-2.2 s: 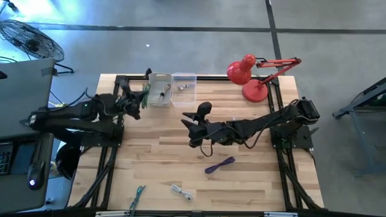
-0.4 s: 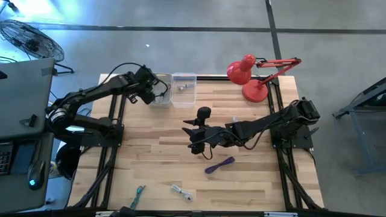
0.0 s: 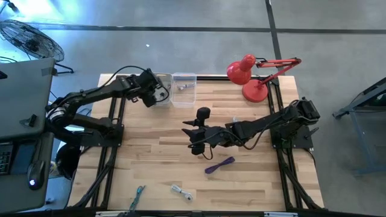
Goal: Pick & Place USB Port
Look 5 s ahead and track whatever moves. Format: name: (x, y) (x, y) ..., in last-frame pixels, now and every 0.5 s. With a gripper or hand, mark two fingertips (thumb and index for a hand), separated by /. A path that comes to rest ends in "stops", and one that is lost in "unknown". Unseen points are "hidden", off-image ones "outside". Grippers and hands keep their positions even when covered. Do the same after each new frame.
human hand: outside (125, 215)/(110, 212) (129, 213)/(124, 209) (131, 213)/(129, 207) outside outside outside outside outside outside outside
robot's left gripper: (153, 88)/(153, 89) (155, 87)/(155, 87) (156, 85)/(156, 85) (157, 84)/(157, 84) (159, 82)/(156, 84) (159, 79)/(156, 81) (157, 86)/(156, 89) (160, 109)/(160, 114) (166, 120)/(164, 125) (166, 125)/(163, 130) (165, 125)/(163, 130)
robot's right gripper: (182, 129)/(183, 123) (183, 129)/(184, 123) (182, 129)/(182, 123) (182, 130)/(183, 124) (183, 130)/(183, 124) (184, 130)/(184, 124) (188, 127)/(188, 121) (214, 130)/(215, 124) (232, 118)/(235, 113) (239, 117)/(243, 113) (239, 125)/(243, 121)

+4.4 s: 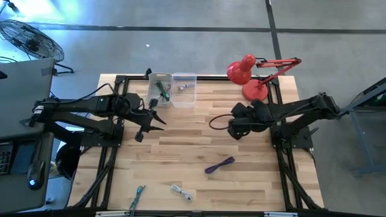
white USB cable: hidden hidden hidden hidden hidden hidden hidden hidden (203, 105) (186, 91) (178, 90)
robot's left gripper: (166, 125)/(164, 129) (165, 125)/(163, 130) (165, 125)/(163, 130) (165, 125)/(163, 130) (165, 125)/(163, 130) (165, 125)/(162, 130) (164, 126)/(162, 131) (169, 122)/(167, 127) (165, 119)/(164, 124) (149, 114)/(148, 119) (140, 115)/(138, 120)
robot's right gripper: (239, 117)/(243, 113) (242, 122)/(246, 118) (237, 127)/(241, 122) (236, 128)/(241, 122) (235, 131)/(240, 126) (234, 131)/(239, 126) (236, 128)/(237, 127) (223, 125)/(223, 125) (201, 106)/(201, 105) (181, 94)/(182, 93) (180, 90)/(181, 89)

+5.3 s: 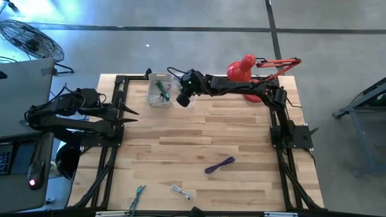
purple USB cable: (220, 165) (220, 165) (220, 165) (220, 165) hidden hidden hidden hidden hidden hidden (200, 150)
robot's left gripper: (140, 115)/(138, 120) (140, 115)/(138, 120) (144, 117)/(142, 122) (151, 128)/(148, 133) (154, 129)/(151, 133) (155, 126)/(152, 130) (155, 125)/(153, 130) (155, 125)/(152, 130) (155, 125)/(152, 130) (161, 128)/(159, 133) (168, 129)/(166, 134)
robot's right gripper: (180, 90)/(182, 87) (178, 95)/(180, 90) (177, 129)/(177, 124) (183, 149)/(182, 143) (211, 163)/(210, 156) (214, 169)/(212, 162) (214, 173)/(213, 166) (218, 171)/(217, 165) (216, 165)/(216, 162) (207, 152)/(207, 151) (198, 151)/(198, 150)

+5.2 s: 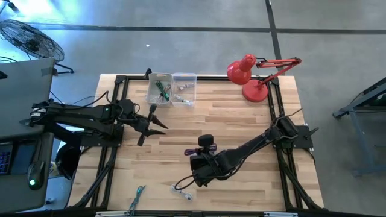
purple USB cable: (200, 150) (195, 147) (187, 144) (182, 140) (180, 136) (179, 135) (179, 135) (174, 120) (165, 96) (162, 93) (160, 90)
robot's left gripper: (168, 129)/(166, 134) (170, 119)/(167, 131) (177, 130)/(172, 141) (178, 134)/(172, 145) (178, 136)/(171, 146) (176, 138)/(175, 141) (176, 138)/(176, 139) (175, 131)/(175, 132) (160, 96)/(160, 97) (158, 89)/(158, 89) (161, 90)/(160, 91)
robot's right gripper: (197, 149)/(197, 149) (194, 145)/(194, 144) (182, 143)/(182, 142) (179, 137)/(179, 137) (178, 134)/(178, 134) (178, 134)/(178, 133) (177, 135)/(178, 130) (182, 133)/(184, 123) (191, 130)/(193, 121) stops

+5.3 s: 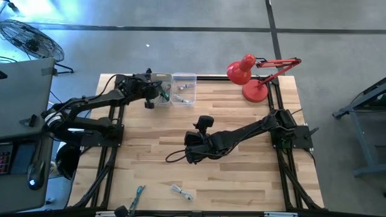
robot's left gripper: (159, 86)/(159, 89) (159, 83)/(160, 90) (155, 82)/(157, 90) (157, 84)/(158, 92) (153, 113)/(149, 121) (144, 114)/(141, 124) (138, 122)/(134, 132) (133, 121)/(130, 131) stops
robot's right gripper: (192, 132)/(194, 124) (192, 132)/(194, 124) (193, 132)/(195, 124) (195, 130)/(197, 122) (204, 156)/(203, 147) (190, 177)/(189, 168) (186, 185)/(187, 175) (181, 190)/(182, 181) (183, 189)/(184, 180) (182, 194)/(184, 185) (185, 198)/(186, 189)

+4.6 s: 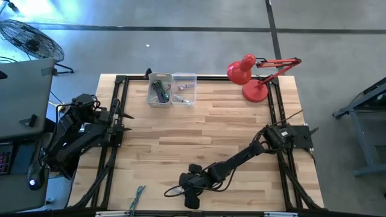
white USB cable: (182, 192) (182, 192) (181, 192) (180, 185) (179, 161) (179, 123) (183, 83) (183, 85) (183, 88) stops
robot's left gripper: (134, 119)/(132, 129) (134, 119)/(132, 129) (134, 118)/(132, 128) (134, 114)/(133, 124) (134, 113)/(132, 124) (140, 112)/(139, 122) (143, 114)/(141, 124) (143, 114)/(141, 124) (144, 114)/(142, 124) (144, 115)/(142, 124) (139, 115)/(136, 125)
robot's right gripper: (182, 195)/(184, 186) (185, 198)/(186, 190) (186, 195)/(186, 193) (186, 187)/(186, 187) (184, 163)/(184, 163) (180, 125)/(180, 124) (183, 87)/(183, 87) (184, 90)/(184, 90) (185, 95)/(185, 94) (185, 95)/(187, 91) (182, 99)/(184, 92)

